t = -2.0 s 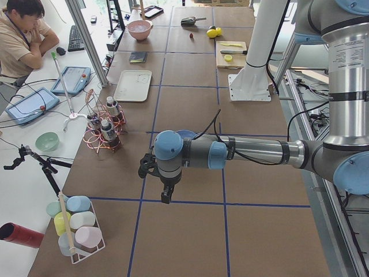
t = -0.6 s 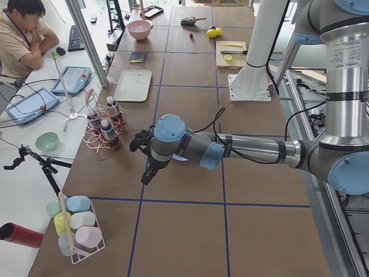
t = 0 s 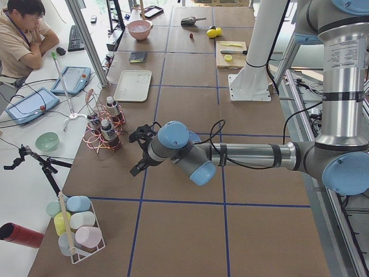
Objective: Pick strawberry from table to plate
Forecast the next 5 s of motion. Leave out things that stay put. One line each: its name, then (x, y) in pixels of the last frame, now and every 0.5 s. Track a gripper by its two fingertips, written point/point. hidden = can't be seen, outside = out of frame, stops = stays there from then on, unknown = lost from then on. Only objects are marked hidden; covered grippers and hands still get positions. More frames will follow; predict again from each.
blue plate: (183, 145) (183, 145) (183, 145) (183, 145) (183, 144) (179, 123) (176, 102) (181, 84) (186, 85) stops
left gripper: (132, 175)/(135, 171) (148, 170)/(150, 165) (165, 164)/(166, 159) (179, 160)/(179, 155) (180, 158)/(180, 155) (176, 135)/(176, 132) (174, 111)/(174, 108) (180, 93)/(180, 91) (184, 94)/(184, 91) (186, 94)/(186, 91) (186, 94)/(186, 89)

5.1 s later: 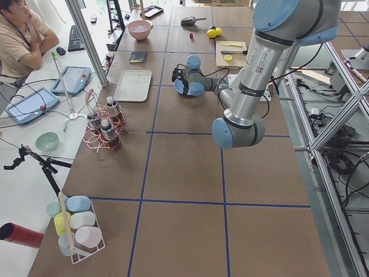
red strawberry: (191, 36) (191, 36) (191, 36) (191, 36) (191, 36) (191, 36) (191, 36) (189, 39) (186, 41) (187, 52) (188, 65)
left gripper: (186, 93)/(186, 89) (163, 125)/(164, 121) (139, 157)/(141, 154) (133, 182)/(136, 178) (147, 199)/(150, 195) (159, 212)/(161, 207) (159, 212)/(161, 207) (158, 211)/(161, 207) (158, 211)/(160, 206) (160, 211)/(162, 207) (162, 211)/(164, 207)
right gripper: outside outside outside (179, 13)/(180, 11) (185, 24)/(186, 22) (190, 34)/(190, 32) (191, 38)/(191, 35) (188, 40)/(189, 38) (186, 43)/(186, 40) (186, 54)/(187, 51) (188, 67)/(188, 65)

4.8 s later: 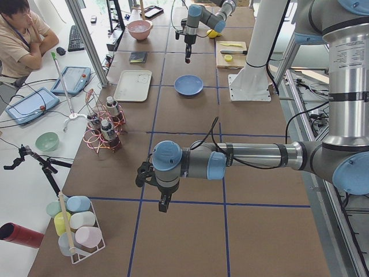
red strawberry: (188, 61) (189, 71) (189, 80) (190, 85) stops
right gripper: (187, 63)/(188, 61) (188, 72)/(189, 70) (189, 82)/(189, 79) (186, 82)/(187, 79) (180, 70)/(181, 67) (176, 50)/(176, 47) (173, 21)/(173, 19) outside outside outside outside

